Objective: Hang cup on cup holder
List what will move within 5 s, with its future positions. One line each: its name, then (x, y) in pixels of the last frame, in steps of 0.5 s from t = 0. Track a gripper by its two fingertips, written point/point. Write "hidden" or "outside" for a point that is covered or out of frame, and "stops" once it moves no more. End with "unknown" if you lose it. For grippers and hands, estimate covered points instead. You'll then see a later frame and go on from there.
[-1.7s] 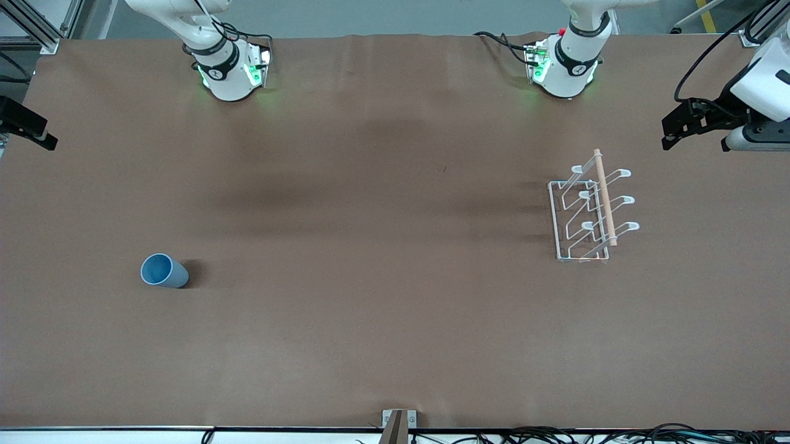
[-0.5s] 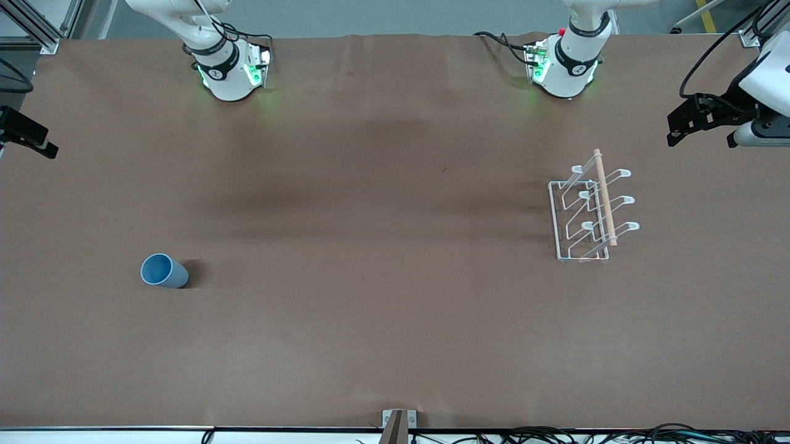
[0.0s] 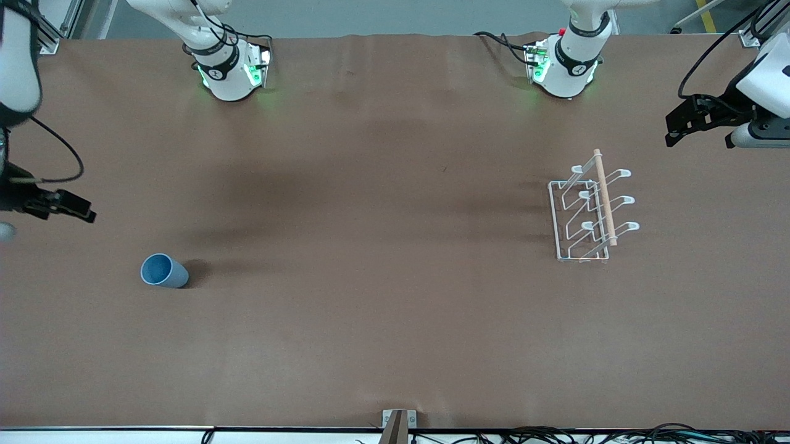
blue cup: (164, 271) (164, 271) (164, 271) (166, 272) (174, 270) (216, 246) (258, 223) (315, 194) (355, 167) (382, 145) (383, 140)
robot's left gripper: (669, 143)/(725, 144) (664, 145)/(719, 147) (664, 147)/(719, 148) (666, 150)/(720, 151) (664, 150)/(718, 152) (656, 154)/(710, 156) (613, 151)/(667, 161) (515, 137)/(563, 161) (458, 114)/(491, 152) (417, 96)/(442, 137) (394, 102)/(416, 144)
robot's right gripper: (47, 214)/(90, 217) (92, 254)/(128, 257) (116, 266)/(148, 269) (142, 267)/(159, 270) (153, 273)/(154, 273) (169, 254)/(171, 254) (234, 230)/(235, 229) (314, 201)/(315, 201) (364, 166)/(365, 165) (375, 152)/(376, 152) (377, 148)/(378, 147)

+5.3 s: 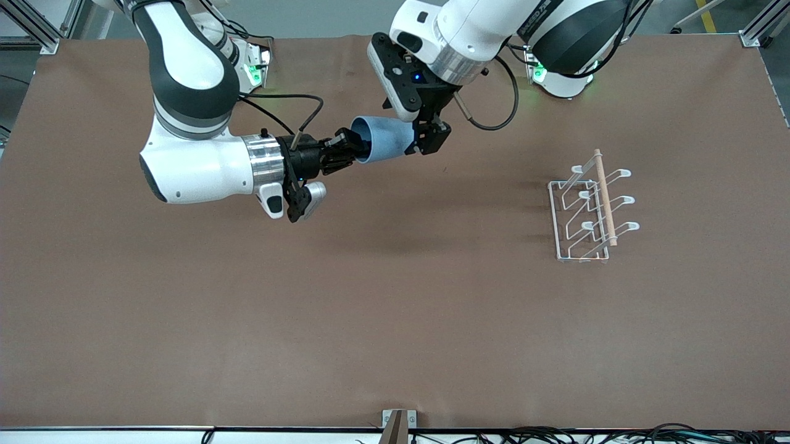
blue cup: (384, 138) (387, 137) (390, 137) (427, 152) (489, 177) (561, 191) (597, 201) (608, 208) (611, 214) stops
robot's left gripper: (387, 110)/(407, 152) (381, 122)/(398, 162) (383, 128)/(397, 160) (429, 141)/(445, 172) (487, 161)/(507, 189) (554, 175)/(575, 202) (596, 193)/(611, 221) (612, 199)/(619, 229) (616, 207)/(615, 237) stops
robot's right gripper: (379, 147)/(379, 146) (384, 144)/(385, 142) (386, 145)/(387, 144) (384, 156)/(391, 149) (303, 204)/(329, 187) (194, 235)/(228, 225) (102, 223)/(145, 214) (124, 221)/(170, 216) (100, 176)/(150, 174) (73, 156)/(125, 157) (79, 150)/(131, 150)

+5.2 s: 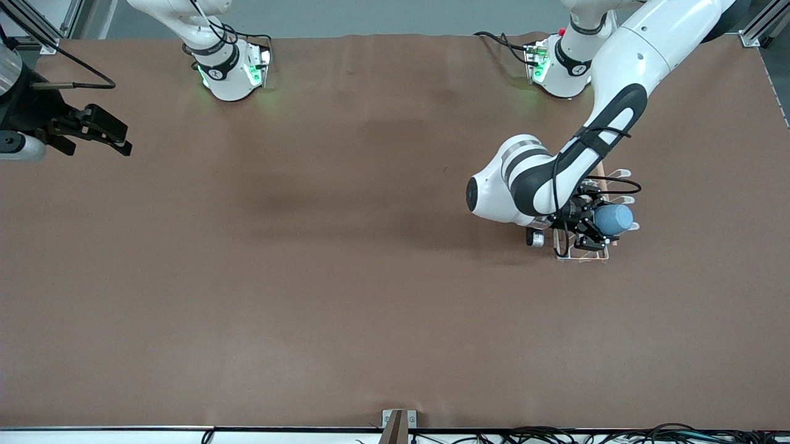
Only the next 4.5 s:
blue cup: (610, 220) (594, 223) (578, 227) stops
robot's left gripper: (617, 208)/(619, 237) (610, 209)/(615, 240) (599, 211)/(617, 241) (582, 216)/(621, 233) (588, 228)/(637, 236) (626, 221)/(683, 224) (670, 194)/(725, 191) (678, 154)/(733, 153) (668, 132)/(721, 132) (663, 131)/(717, 131)
robot's right gripper: (77, 150)/(128, 151) (57, 154)/(109, 157) (19, 152)/(72, 156) stops

